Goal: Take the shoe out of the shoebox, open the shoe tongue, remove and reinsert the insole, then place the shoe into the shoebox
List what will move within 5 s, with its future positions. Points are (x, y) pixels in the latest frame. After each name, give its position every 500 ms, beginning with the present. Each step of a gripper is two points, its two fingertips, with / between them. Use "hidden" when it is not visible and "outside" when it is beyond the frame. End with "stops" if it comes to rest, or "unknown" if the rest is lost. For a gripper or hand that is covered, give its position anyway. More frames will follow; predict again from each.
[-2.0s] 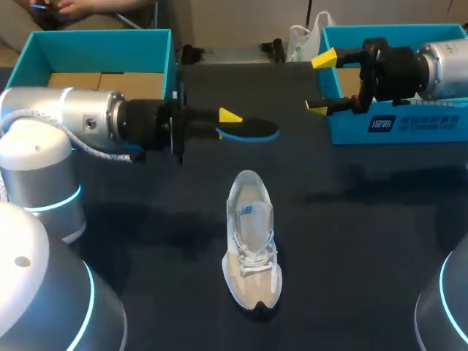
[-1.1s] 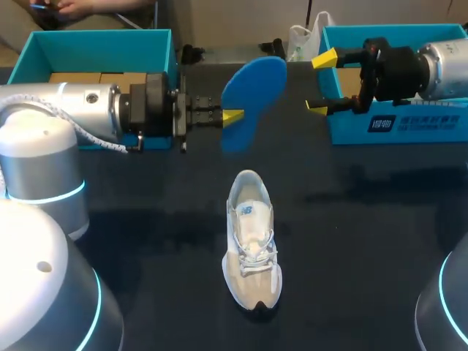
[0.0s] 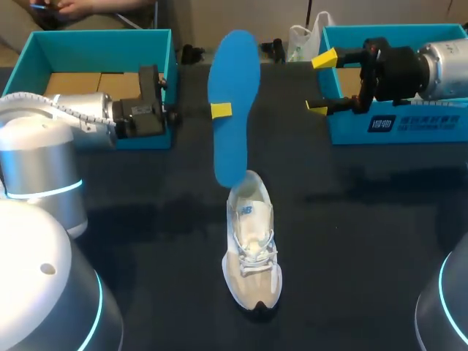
black and blue insole: (233, 106) (234, 125) (243, 129) (246, 129) stops
robot's left gripper: (230, 110)/(230, 110) (231, 120)/(232, 119) (240, 120)/(240, 119) (244, 119)/(244, 117) stops
robot's right gripper: (312, 68)/(307, 104) (312, 68)/(307, 104) (306, 67)/(309, 101) (292, 44)/(312, 77) (267, 34)/(305, 59) (250, 41)/(298, 50) (224, 60)/(274, 59) (232, 24)/(284, 30) (254, 25)/(298, 45) (268, 28)/(299, 59) (275, 52)/(294, 87)

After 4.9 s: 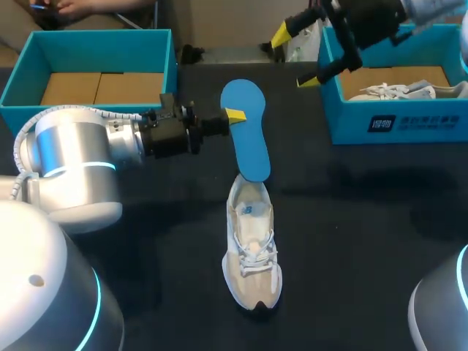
black and blue insole: (247, 129) (243, 120) (239, 110) (235, 96) (233, 85) (223, 85) (220, 95) (223, 100) (230, 102) (237, 101) (244, 100)
robot's left gripper: (244, 118)/(244, 117) (245, 119)/(245, 117) (238, 105)/(238, 104) (231, 98)/(231, 98) (232, 98)/(232, 100) (220, 95)/(220, 97) (219, 101)/(219, 104) (221, 101)/(221, 103) (225, 97)/(225, 100) (229, 92)/(229, 94) (239, 93)/(239, 95)
robot's right gripper: (273, 49)/(296, 83) (284, 61)/(293, 97) (286, 69)/(289, 106) (288, 71)/(290, 108) (288, 70)/(290, 107) (288, 70)/(290, 108) (288, 70)/(289, 107) (288, 70)/(290, 107) (288, 70)/(289, 107) (286, 73)/(288, 109) (270, 88)/(274, 120)

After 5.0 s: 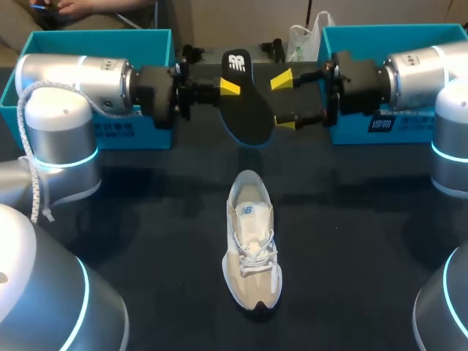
black and blue insole: (244, 100) (248, 99) (250, 98) (252, 97) (252, 99) (252, 100) (254, 99) (262, 98) (266, 98) (275, 100) (282, 103)
robot's left gripper: (239, 93)/(239, 95) (244, 91)/(244, 93) (246, 91)/(246, 93) (248, 90)/(248, 92) (248, 91)/(248, 93) (248, 92)/(248, 94) (248, 93)/(248, 95) (230, 86)/(225, 112) (226, 83)/(217, 119) (222, 90)/(209, 132) (221, 104)/(205, 145)
robot's right gripper: (270, 88)/(274, 120) (260, 91)/(265, 117) (253, 99)/(255, 111) (249, 105)/(251, 113) (248, 105)/(249, 113) (248, 106)/(249, 111) (249, 108)/(249, 110) (259, 107)/(259, 108) (261, 107)/(262, 108) (271, 107)/(271, 108) (277, 114)/(277, 115)

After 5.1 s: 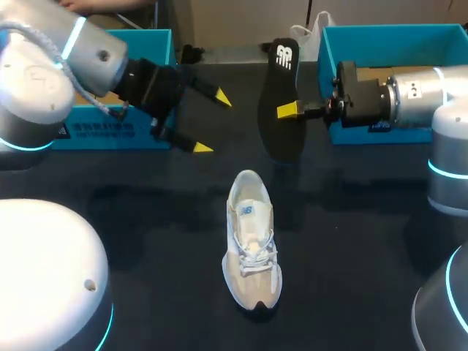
black and blue insole: (282, 103) (282, 110) (278, 123) (273, 130) (260, 127) (258, 126) (255, 125) (255, 127) (256, 132) (257, 136) (256, 143)
robot's left gripper: (227, 109)/(211, 149) (221, 131)/(216, 166) (215, 159)/(215, 188) (218, 168)/(216, 198) (221, 188)/(217, 218) (222, 187)/(218, 216) stops
robot's right gripper: (278, 115)/(278, 116) (277, 126)/(277, 127) (270, 141)/(270, 141) (269, 146)/(269, 146) (256, 145)/(256, 145) (253, 146)/(253, 145) (247, 144)/(248, 144) (248, 145)/(248, 145) (249, 150)/(249, 149) (248, 156)/(248, 156) (250, 162)/(250, 162)

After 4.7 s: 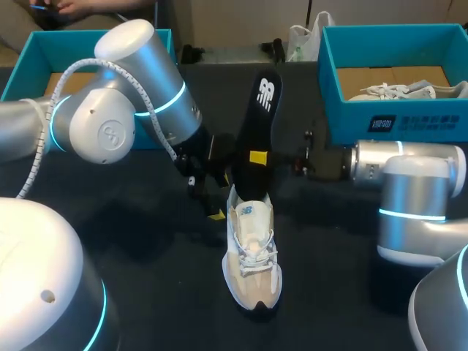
black and blue insole: (257, 138) (255, 146) (254, 154) (253, 165) (251, 175) (248, 178) (245, 176) (247, 176) (247, 177) (247, 183) (248, 191)
robot's right gripper: (250, 157)/(250, 157) (248, 165)/(248, 165) (248, 174)/(248, 174) (249, 186)/(249, 186) (247, 197)/(247, 197) (245, 198)/(245, 196) (243, 195)/(244, 193) (241, 188)/(241, 185) (241, 174)/(241, 173) (245, 184)/(245, 184) (245, 199)/(245, 199)

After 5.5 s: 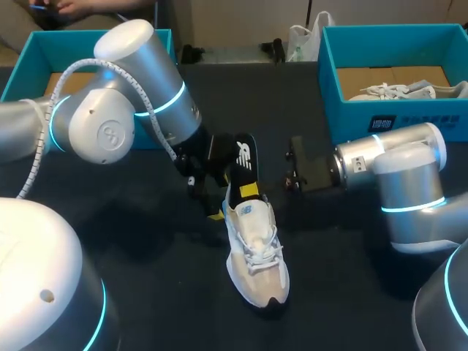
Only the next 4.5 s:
black and blue insole: (248, 200) (248, 198) (250, 207) (250, 213) (250, 214) (251, 218) (253, 226) (252, 227) (253, 228) (256, 236)
robot's right gripper: (241, 193)/(242, 193) (238, 182)/(238, 182) (240, 193)/(240, 193) (239, 202)/(240, 203) (237, 190)/(239, 191) (241, 186)/(241, 186) (242, 200)/(242, 201) (237, 189)/(240, 190) (241, 190)/(241, 190) (243, 202)/(244, 203)

